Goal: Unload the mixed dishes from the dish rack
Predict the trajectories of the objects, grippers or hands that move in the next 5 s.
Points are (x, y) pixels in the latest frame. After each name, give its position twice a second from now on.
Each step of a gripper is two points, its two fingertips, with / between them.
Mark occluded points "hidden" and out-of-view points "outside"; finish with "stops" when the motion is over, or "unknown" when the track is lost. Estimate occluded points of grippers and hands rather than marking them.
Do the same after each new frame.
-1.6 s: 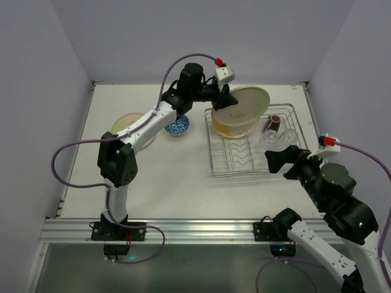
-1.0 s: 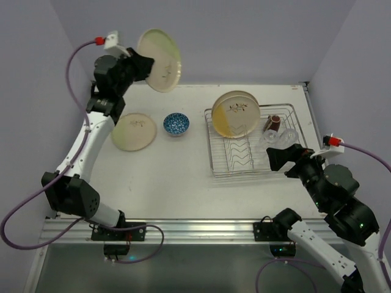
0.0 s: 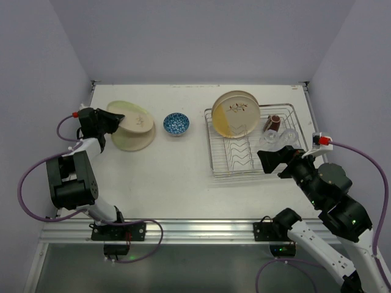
green and cream plate: (130, 117) (131, 122) (132, 127) stops
robot's left gripper: (122, 118)/(123, 116) (122, 124)/(123, 120) (117, 135)/(123, 120) (113, 134)/(122, 119) (115, 140)/(127, 125) (111, 136)/(125, 122) (112, 141)/(127, 128) (111, 140)/(126, 128) (152, 88)/(174, 87) (219, 86)/(232, 99) (228, 88)/(238, 100)
robot's right gripper: (259, 151)/(278, 152) (259, 152)/(278, 153) (259, 152)/(278, 153) (257, 153)/(276, 154) (255, 153)/(274, 153) (255, 153)/(274, 153) (257, 154)/(275, 154) (257, 154)/(275, 153) (257, 153)/(275, 153) (269, 155)/(289, 155) (271, 157)/(291, 157)

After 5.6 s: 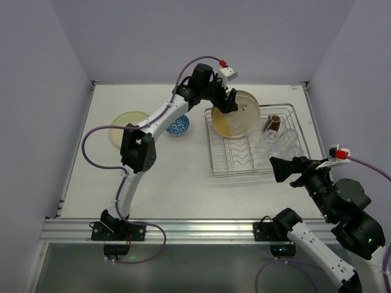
yellow and cream plate: (236, 117) (236, 118) (237, 120) (237, 119) (237, 119) (237, 119) (237, 115) (237, 107) (231, 94) (168, 81) (123, 106)
robot's left gripper: (228, 97)/(238, 108) (232, 105)/(237, 112) (234, 109)/(237, 115) (234, 113)/(235, 115) (235, 111)/(235, 113) (236, 110)/(236, 112) (236, 106)/(236, 108) (238, 94)/(238, 96) (226, 85)/(228, 87) (150, 62)/(151, 61) (107, 115)/(108, 113)

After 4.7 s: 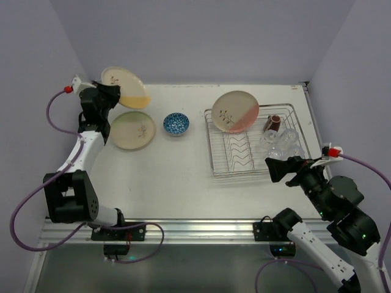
yellow and cream plate: (126, 88) (120, 123) (125, 122) (130, 120) (132, 124) stops
robot's left gripper: (116, 88)/(118, 86) (110, 124)/(111, 121) (118, 126)/(118, 123) (121, 124)/(122, 122) (122, 137)/(126, 128) (117, 141)/(127, 125) (113, 146)/(125, 131) (128, 112)/(145, 102) (198, 88)/(213, 97) (219, 91)/(227, 103) (229, 96)/(231, 105)
robot's right gripper: (267, 158)/(287, 158) (264, 158)/(284, 157) (263, 158)/(283, 157) (262, 159)/(282, 158) (261, 159)/(280, 158) (259, 159)/(279, 158) (259, 159)/(278, 158) (258, 159)/(277, 158) (260, 161)/(279, 160) (263, 164)/(282, 162) (266, 166)/(285, 164)

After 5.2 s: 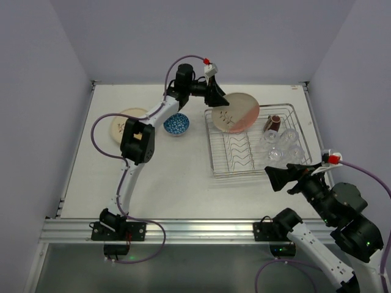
pink and cream plate: (235, 113) (236, 114) (236, 113) (235, 110) (233, 104) (232, 99) (180, 104) (128, 109) (127, 123) stops
robot's left gripper: (229, 98)/(230, 103) (229, 101)/(229, 104) (229, 102)/(230, 103) (230, 102)/(231, 103) (230, 93)/(231, 95) (231, 81)/(232, 83) (184, 65)/(186, 65) (108, 111)/(109, 108) (110, 126)/(111, 124) (112, 128)/(113, 126) (112, 131)/(114, 122)

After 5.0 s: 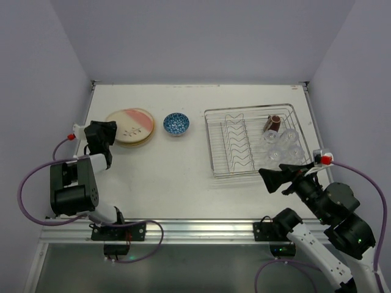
robot's left gripper: (112, 131)/(114, 122) (111, 130)/(117, 118) (110, 134)/(121, 118) (108, 134)/(120, 118) (96, 110)/(113, 94) (123, 142)/(143, 137) (129, 147)/(149, 146) (131, 148)/(152, 147) stops
robot's right gripper: (260, 169)/(278, 165) (260, 169)/(277, 165) (261, 170)/(278, 166) (260, 170)/(278, 166) (253, 162)/(273, 161) (264, 126)/(288, 133) (271, 110)/(290, 117) (268, 118)/(285, 123) (267, 120)/(282, 124) (267, 123)/(280, 126) (267, 123)/(279, 126)

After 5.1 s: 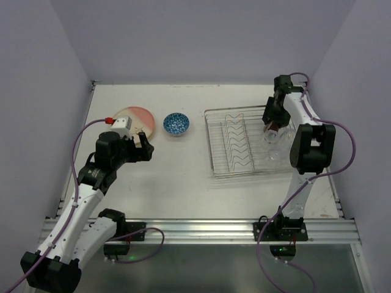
brown mug: (272, 124) (254, 123) (234, 123) (214, 123) (204, 125) (198, 126) (193, 126) (180, 136) (178, 146) (176, 153) (178, 154)
robot's left gripper: (132, 148)/(153, 148) (132, 148)/(153, 148) (140, 145)/(159, 146) (182, 137)/(186, 151) (189, 131)/(193, 145) (197, 134)/(197, 135) (195, 134)/(195, 134) (183, 145)/(183, 145) (182, 149)/(183, 149) (182, 156)/(182, 157) (180, 155)/(186, 158)
robot's right gripper: (268, 123)/(279, 126) (271, 114)/(284, 118) (253, 101)/(266, 103) (214, 127)/(218, 124) (206, 131)/(206, 129) (201, 132)/(201, 131) (210, 125)/(216, 127) (240, 129)/(259, 133) (253, 139)/(275, 143) (255, 142)/(277, 145) (254, 144)/(276, 146)

